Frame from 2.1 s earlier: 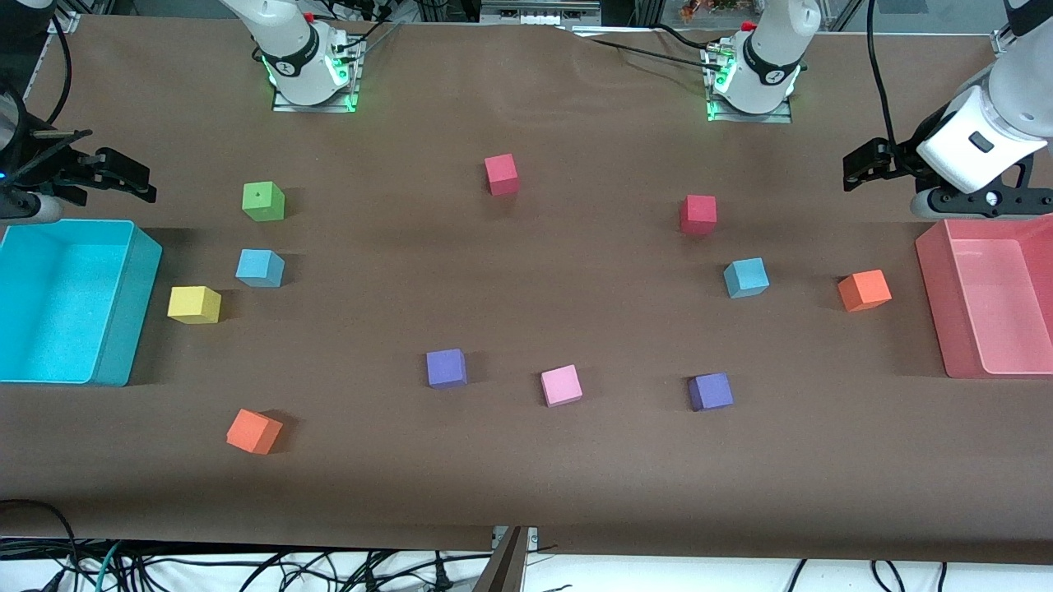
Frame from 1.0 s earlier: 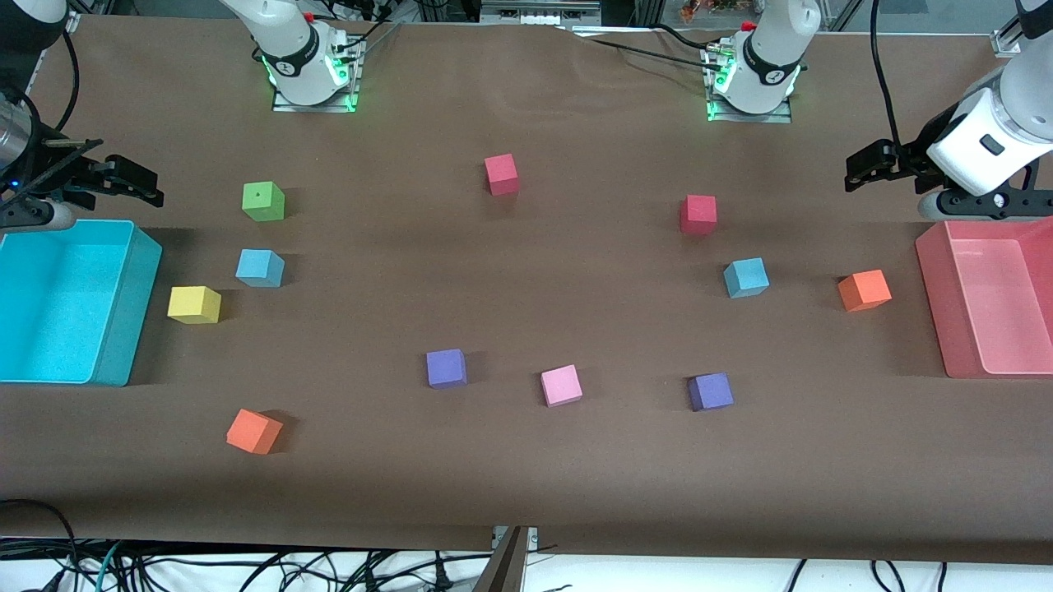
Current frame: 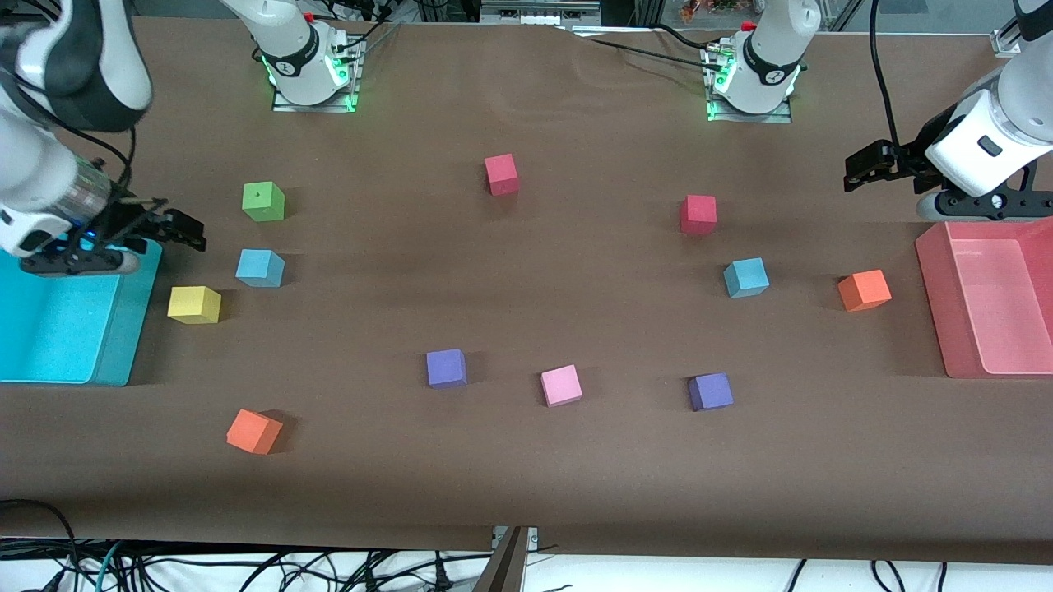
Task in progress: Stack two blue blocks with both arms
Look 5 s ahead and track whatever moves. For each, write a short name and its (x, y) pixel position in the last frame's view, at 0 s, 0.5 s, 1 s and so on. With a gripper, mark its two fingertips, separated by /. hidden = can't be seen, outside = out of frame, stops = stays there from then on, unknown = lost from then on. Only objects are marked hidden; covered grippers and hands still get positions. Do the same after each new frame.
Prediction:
light blue block: (260, 268) (260, 268) (260, 268) (260, 268) (257, 267) (253, 264) (248, 262) (325, 264) (440, 267) (506, 277) (520, 280)
robot's right gripper: (147, 249)/(201, 247) (208, 272)/(253, 272) (229, 270)/(271, 271) (235, 267)/(277, 268) (239, 265)/(280, 266) (246, 269)/(272, 269) (229, 263)/(255, 263) (288, 250)/(318, 251) (423, 261)/(451, 262) (492, 272)/(518, 272) (508, 280)/(533, 279)

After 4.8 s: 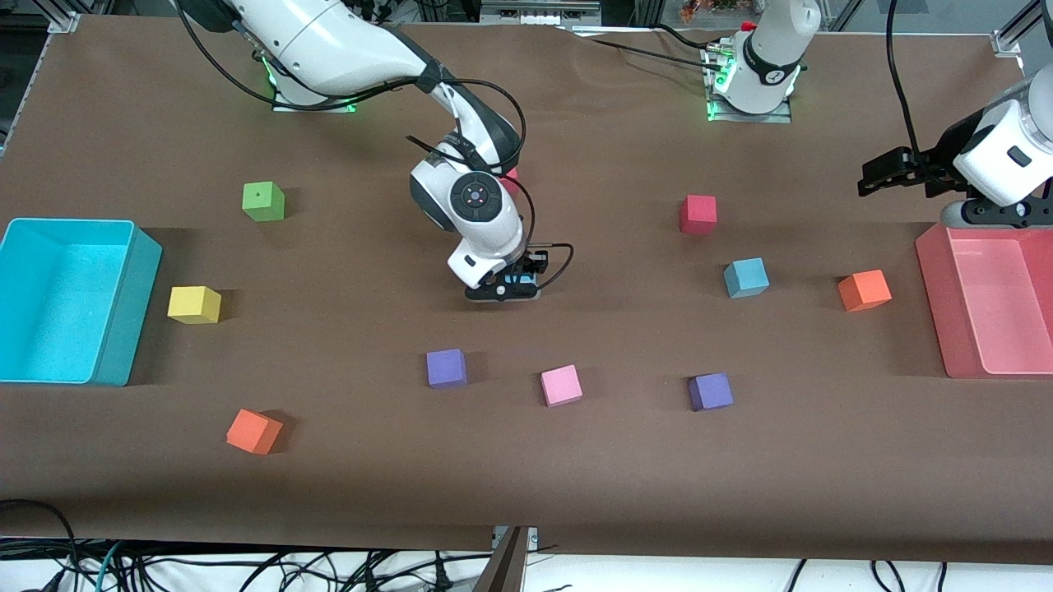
robot's left gripper: (862, 189)/(924, 190) (855, 205)/(915, 205) (812, 267)/(865, 266) (773, 296)/(818, 293) (739, 293)/(782, 288) (732, 288)/(773, 283) (736, 284)/(762, 281) (719, 277)/(748, 276) (596, 254)/(626, 251) (526, 261)/(554, 259) (515, 274)/(543, 271)
robot's right gripper: (504, 276)/(529, 276) (512, 281)/(537, 280) (504, 286)/(547, 283) (477, 269)/(524, 259) (461, 267)/(503, 245) (477, 287)/(509, 258) (478, 291)/(503, 256) (488, 294)/(509, 257) (497, 291)/(514, 252) stops

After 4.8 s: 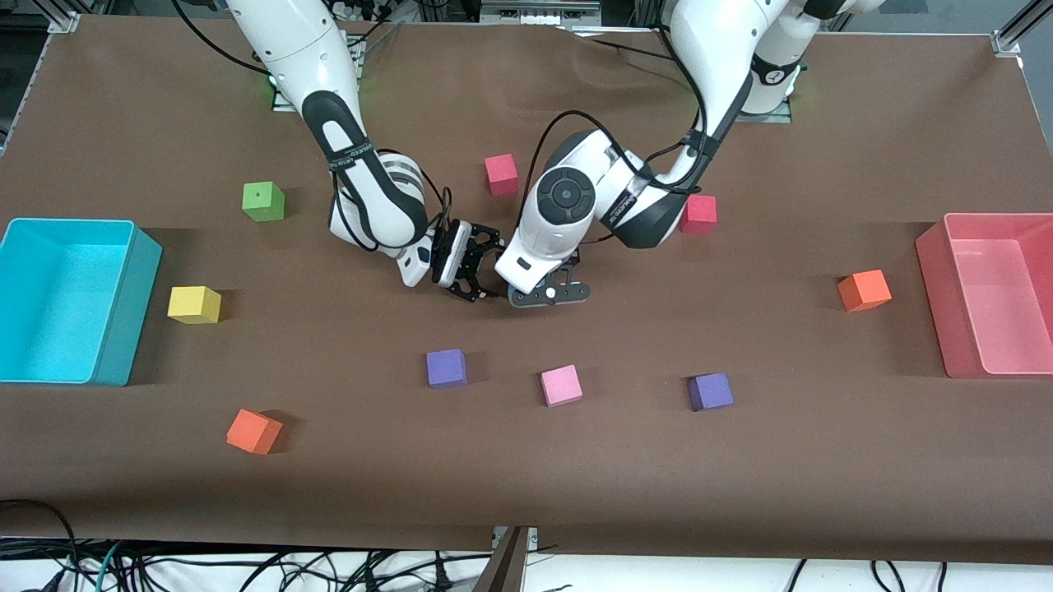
robot's left gripper: (517, 272)/(544, 270) (516, 275)/(543, 273) (511, 270)/(538, 267) (510, 273)/(539, 270) (502, 274)/(546, 269) (536, 266)/(585, 257) (642, 244)/(697, 233) (806, 194)/(870, 191) (812, 195)/(875, 193) (812, 194)/(875, 192) (822, 191)/(886, 191)
robot's right gripper: (497, 292)/(511, 253) (497, 292)/(511, 253) (497, 292)/(511, 253) (497, 292)/(511, 253) (497, 292)/(511, 253) (478, 283)/(495, 244) (449, 265)/(467, 226) (383, 243)/(403, 206) (276, 241)/(310, 212) (153, 250)/(206, 227) (110, 230)/(171, 228)

